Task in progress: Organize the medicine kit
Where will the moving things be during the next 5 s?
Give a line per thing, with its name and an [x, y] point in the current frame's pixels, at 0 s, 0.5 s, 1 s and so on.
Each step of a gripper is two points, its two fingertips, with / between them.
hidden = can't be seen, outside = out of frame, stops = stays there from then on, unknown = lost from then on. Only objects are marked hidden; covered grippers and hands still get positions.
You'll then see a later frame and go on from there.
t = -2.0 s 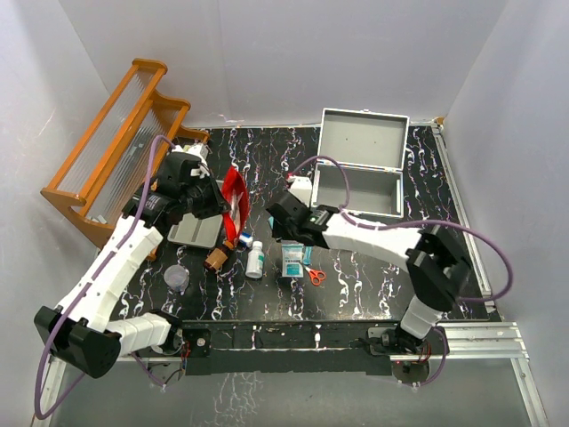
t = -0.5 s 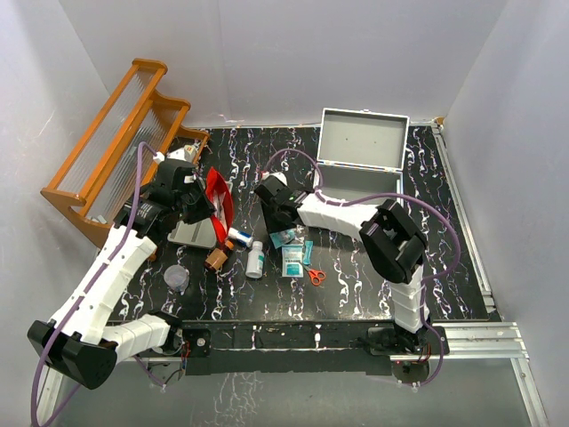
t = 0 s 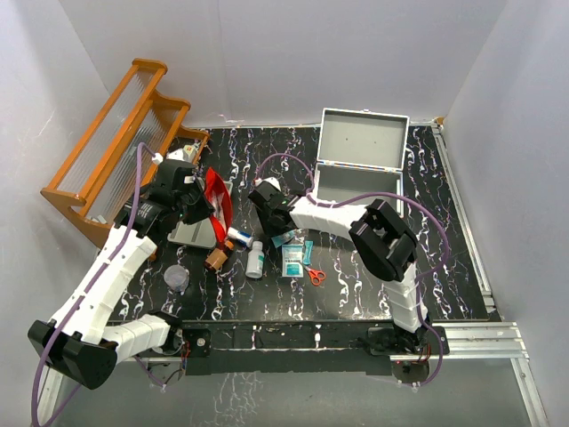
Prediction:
red zip pouch: [218, 205] [215, 207] [223, 207] [250, 212] [262, 230] [259, 238] [259, 241] stops
clear plastic bag with teal header: [283, 235] [285, 235] [288, 230] [282, 215] [285, 235] [293, 270] [292, 270] [288, 271] [285, 272] [284, 270] [284, 266]
robot's left gripper: [211, 208]/[213, 207] [205, 209]/[207, 209] [216, 208]/[218, 207] [249, 211]/[250, 211] [259, 229]/[260, 228] [253, 235]/[255, 235] [252, 239]/[253, 239] stops
robot's right gripper: [272, 234]/[282, 230] [277, 231]/[282, 229] [282, 228]/[286, 228] [283, 208]/[286, 208] [278, 216]/[281, 216] [283, 230]/[291, 232] [292, 258]/[307, 257] [291, 268]/[303, 267] [288, 269]/[294, 268] [281, 266]/[291, 265] [290, 264]/[292, 264]

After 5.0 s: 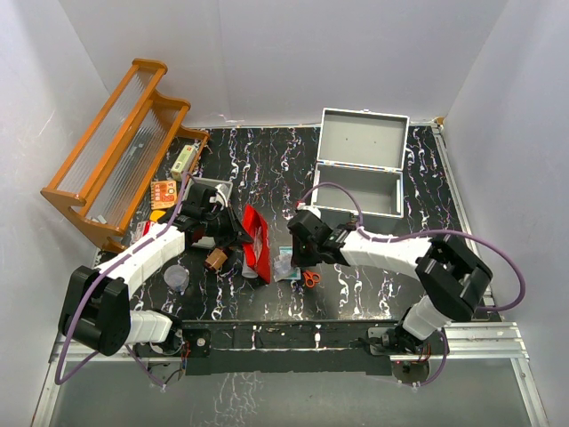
red zip pouch: [257, 244] [257, 244] [256, 242] [257, 241] [258, 240] [259, 240] [259, 240] [259, 239] [259, 240] [260, 238] [260, 231]
clear plastic bag with teal header: [284, 266] [278, 231] hidden hidden hidden hidden hidden hidden [262, 240] [263, 238] [264, 228]
robot's right gripper: [292, 262]/[294, 262] [289, 231]/[291, 231] [274, 225]/[276, 224] [271, 225]/[274, 225] [255, 231]/[260, 230] [256, 230]/[266, 229] [263, 223]/[268, 222] [265, 228]/[269, 228] [271, 222]/[275, 221] [272, 219]/[276, 218] [295, 230]/[305, 231]

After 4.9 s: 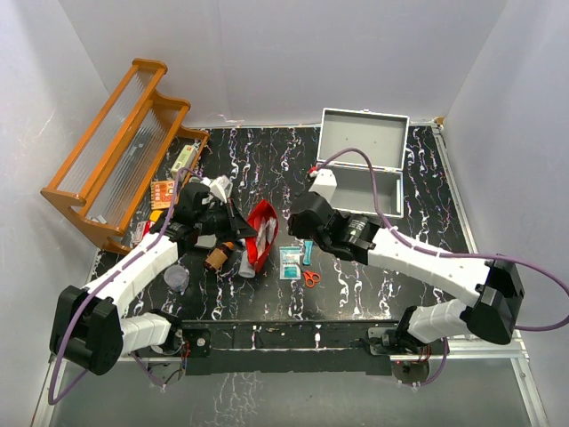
red zip pouch: [261, 235] [255, 215] [241, 206] [238, 208] [224, 209] [217, 209] [240, 205] [257, 210] [263, 230] [268, 247] [267, 248]
clear plastic bag with teal header: [265, 232] [259, 213] [245, 203] [242, 204] [227, 205] [218, 203] [243, 201] [260, 199] hidden hidden hidden
flat white and teal packet: [290, 262] [290, 262] [290, 262] [294, 267] [296, 269] [297, 266] [302, 258] [300, 249] [288, 240] [276, 232] [266, 229]
orange-handled scissors: [309, 276] [309, 276] [309, 276] [318, 269] [322, 266] [322, 267] [325, 267] stops
robot's left gripper: [256, 232]/[257, 232] [249, 215]/[250, 215] [236, 207]/[237, 206] [236, 208]/[237, 207] [217, 212]/[219, 211] [201, 212]/[202, 211] [217, 205]/[218, 204] [261, 210]/[262, 210] [269, 234]/[270, 234] [262, 246]/[263, 245] [260, 245]/[261, 245]
robot's right gripper: [290, 220]/[297, 220] [292, 257]/[303, 257] [291, 266]/[299, 265] [295, 265]/[308, 265] [282, 262]/[295, 259] [288, 267]/[292, 265] [293, 263]/[295, 262] [304, 233]/[306, 234] [296, 230]/[298, 230] [272, 228]/[274, 229] [261, 226]/[263, 226]

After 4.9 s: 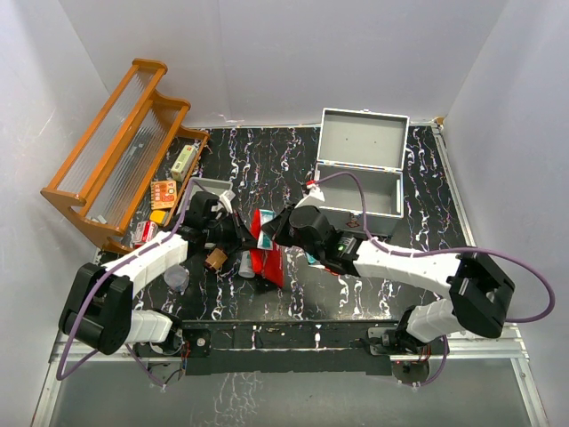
red zip pouch: [268, 248] [266, 247] [265, 247] [264, 247] [264, 246] [266, 241] [268, 238] [279, 245] [277, 244] [272, 243] [269, 243]
flat white and teal packet: [266, 230] [264, 228] [262, 239] [265, 241] [267, 242] [270, 240] [272, 238] hidden hidden hidden hidden
robot's left gripper: [260, 246]/[261, 245] [260, 245]/[261, 244] [260, 244]/[261, 243] [260, 244]/[261, 243] [261, 241]/[262, 241] [264, 237]/[264, 236] [263, 234]/[264, 233] [260, 241]/[265, 239] [260, 245]/[262, 244] stops
robot's right gripper: [263, 226]/[264, 226] [262, 223]/[263, 223] [260, 236]/[262, 236] [267, 246]/[272, 248] [269, 238]/[277, 240] [278, 244]/[286, 245] [283, 242]/[288, 243] [284, 239]/[287, 238] [281, 236]/[283, 236] [275, 238]/[290, 235] [301, 247]/[319, 246]

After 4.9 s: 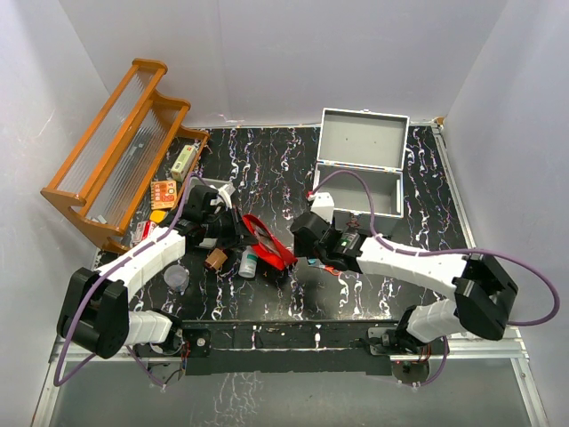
narrow teal sachet: [309, 254] hidden hidden [296, 223] [283, 228] [270, 232] [263, 233] [265, 236] [268, 238] [271, 234] [272, 230]
robot's right gripper: [298, 244]/[316, 243] [306, 256]/[320, 254] [305, 253]/[310, 253] [304, 247]/[307, 247] [282, 233]/[285, 232] [272, 247]/[274, 246] [266, 241]/[269, 240] [267, 237]/[273, 235] [271, 232]/[277, 230] [310, 242]/[329, 241] [327, 255]/[346, 257]

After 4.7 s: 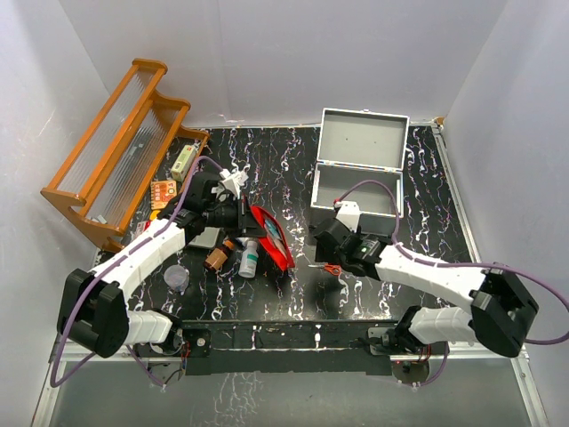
orange-handled scissors: [327, 267] [329, 268] [332, 271] [328, 275] [325, 278] [320, 279] [316, 279] [315, 280] [314, 282] [314, 281] hidden
robot's right gripper: [321, 250]/[340, 252] [331, 256]/[348, 258] [339, 263]/[354, 266] [334, 275]/[343, 276] [334, 282]/[338, 282] [323, 283]/[328, 283] [320, 280]/[327, 279] [315, 282]/[324, 281] [315, 287]/[322, 286] [316, 285]/[319, 284] [320, 279]/[322, 278]

